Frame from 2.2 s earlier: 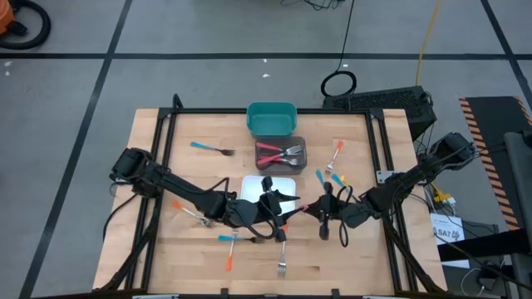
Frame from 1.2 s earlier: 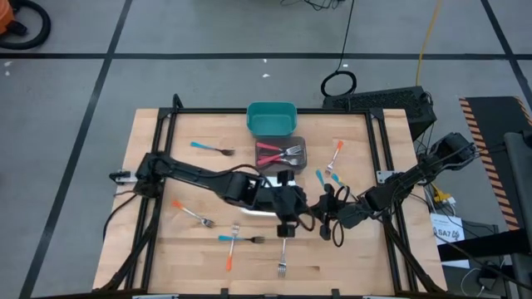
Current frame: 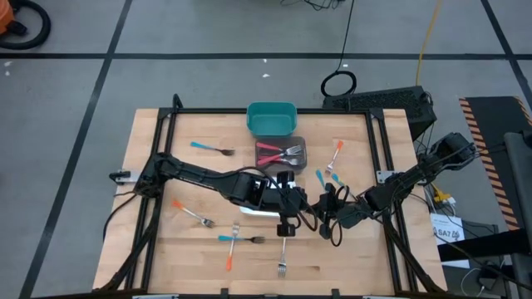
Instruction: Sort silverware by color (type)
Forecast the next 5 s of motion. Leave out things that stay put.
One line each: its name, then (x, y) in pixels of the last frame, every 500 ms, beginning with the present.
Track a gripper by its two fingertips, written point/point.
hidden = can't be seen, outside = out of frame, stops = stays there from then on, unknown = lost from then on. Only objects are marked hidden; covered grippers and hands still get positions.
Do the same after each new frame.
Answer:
robot's left gripper: (304, 203)/(304, 205) (303, 198)/(303, 199) (291, 171)/(291, 173) (289, 143)/(289, 144) (275, 140)/(276, 142) (266, 141)/(267, 143) (270, 142)/(272, 143) (277, 145)/(279, 146) (279, 148)/(282, 151) (270, 151)/(276, 159) (228, 167)/(236, 175)
robot's right gripper: (304, 210)/(305, 210) (304, 210)/(305, 206) (310, 203)/(314, 195) (310, 201)/(313, 193) (314, 198)/(317, 189) (317, 192)/(320, 183) (317, 190)/(321, 181) (318, 190)/(321, 181) (318, 190)/(321, 181) (318, 190)/(321, 181) (319, 178)/(323, 171)

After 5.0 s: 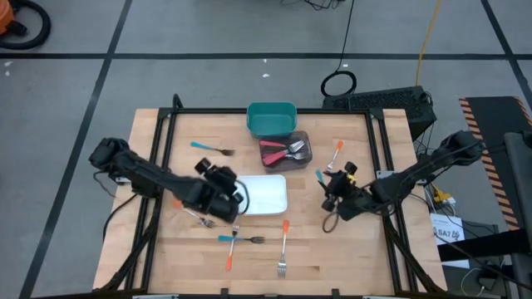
pink-handled fork: (283, 153) (283, 153) (275, 152) (271, 152) stops
dark gray container: (286, 151) (286, 151) (276, 152) (272, 152) stops
pink-handled fork: (282, 146) (282, 146) (273, 146) (269, 145) stops
pink-handled fork: (285, 154) (285, 154) (276, 154) (272, 154) stops
pink-handled fork: (283, 155) (283, 155) (273, 155) (269, 155) stops
robot's left gripper: (228, 167)/(236, 175) (213, 178)/(220, 185) (210, 182)/(217, 190) (217, 185)/(223, 194) (219, 187)/(223, 196) (229, 196)/(231, 200) (238, 192)/(239, 196) (236, 196)/(237, 200) (235, 211)/(235, 216) (245, 223)/(246, 228) (245, 229)/(246, 233)
robot's right gripper: (319, 178)/(323, 171) (318, 155)/(319, 154) (302, 156)/(302, 156) (297, 156)/(297, 156) (306, 174)/(306, 174) (308, 195)/(308, 195) (308, 195)/(308, 195) (308, 201)/(308, 200) (306, 232)/(306, 231) (293, 277)/(292, 273) (286, 282)/(284, 269)

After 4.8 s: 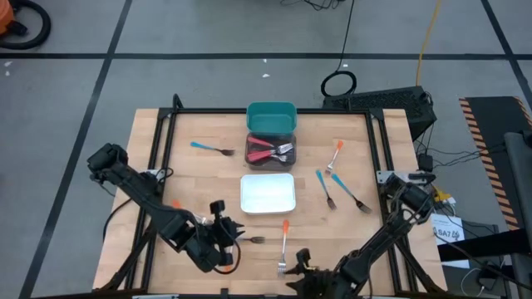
orange-handled fork: (283, 248) (283, 248) (283, 248) (282, 246) (282, 243) (282, 242) (282, 242) (288, 249) (297, 264) (305, 262) (310, 252)
robot's left gripper: (245, 226)/(245, 231) (248, 231)/(248, 236) (250, 232)/(251, 237) (250, 231)/(251, 236) (250, 231)/(251, 236) (251, 229)/(251, 234) (251, 228)/(252, 233) (251, 228)/(252, 233) (254, 229)/(254, 234) (262, 230)/(263, 235) (274, 236)/(274, 248)
robot's right gripper: (286, 283)/(284, 273) (285, 282)/(283, 270) (279, 276)/(278, 264) (280, 267)/(280, 262) (279, 271)/(279, 263) (275, 270)/(276, 258) (276, 263)/(276, 262) (283, 272)/(283, 272) (300, 292)/(300, 292) (310, 293)/(310, 293) (322, 281)/(322, 281)

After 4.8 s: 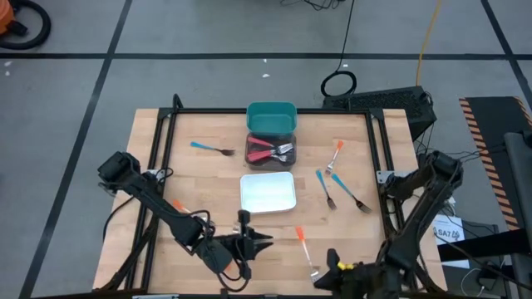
orange-handled fork: (308, 255) (312, 248) (311, 251) (311, 253) (311, 254) (312, 254) (312, 254) (312, 254) (312, 254) (311, 248) (308, 241)
robot's left gripper: (274, 238)/(274, 243) (275, 229)/(275, 249) (276, 231)/(276, 248) (283, 235)/(283, 249) (291, 236)/(291, 250) (295, 234)/(295, 247) (294, 231)/(294, 243) (294, 234)/(294, 240) (294, 236)/(294, 238) (294, 237)/(294, 237) (288, 230)/(288, 231)
robot's right gripper: (316, 285)/(316, 285) (328, 273)/(328, 273) (332, 272)/(332, 272) (335, 273)/(335, 273) (336, 272)/(336, 272) (336, 273)/(336, 273) (336, 272)/(336, 272) (336, 272)/(336, 272) (335, 272)/(335, 272) (332, 269)/(330, 264) (322, 248)/(321, 235)

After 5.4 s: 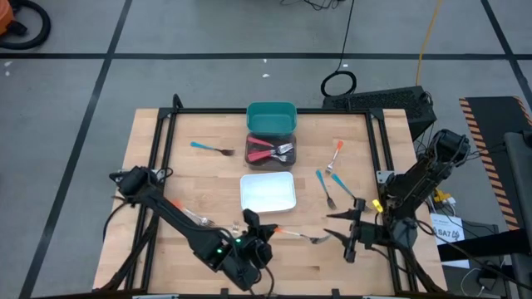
orange-handled fork: (300, 235) (285, 205) (276, 193) (270, 186) (271, 189) (271, 188) (271, 187) (268, 189) (266, 194) stops
robot's left gripper: (278, 225)/(278, 225) (260, 199)/(260, 199) (250, 194)/(250, 194) (249, 193)/(249, 193) (249, 196)/(249, 197) (248, 194)/(249, 195) (248, 194)/(249, 195) (248, 194)/(248, 196) (248, 193)/(249, 198) (247, 199)/(248, 204) (241, 219)/(242, 224)
robot's right gripper: (325, 228)/(327, 216) (330, 218)/(334, 206) (331, 214)/(336, 202) (331, 214)/(336, 202) (331, 214)/(336, 202) (331, 214)/(336, 202) (331, 214)/(336, 202) (331, 214)/(336, 202) (331, 214)/(336, 202) (331, 214)/(336, 202) (327, 207)/(334, 196)

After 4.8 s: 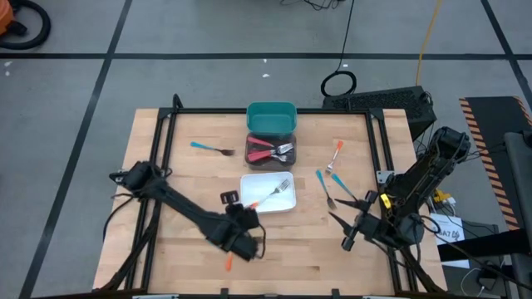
orange-handled fork: hidden hidden hidden (194, 214) (194, 214) (194, 214) (194, 214) (203, 212) (219, 209) (235, 205) (258, 211)
robot's left gripper: (245, 207)/(246, 213) (236, 241)/(237, 247) (233, 254)/(235, 260) (217, 232)/(219, 237) (212, 225)/(217, 235) (207, 226)/(212, 237) (210, 218)/(215, 228) (211, 219)/(212, 220) (220, 219)/(220, 219) (254, 219)/(254, 220) (277, 229)/(277, 229)
robot's right gripper: (329, 211)/(335, 200) (326, 205)/(333, 194) (326, 205)/(332, 194) (325, 205)/(332, 195) (325, 205)/(332, 195) (325, 205)/(332, 195) (325, 205)/(332, 195) (325, 205)/(332, 195) (325, 207)/(331, 196) (319, 232)/(321, 219) (309, 245)/(309, 231)

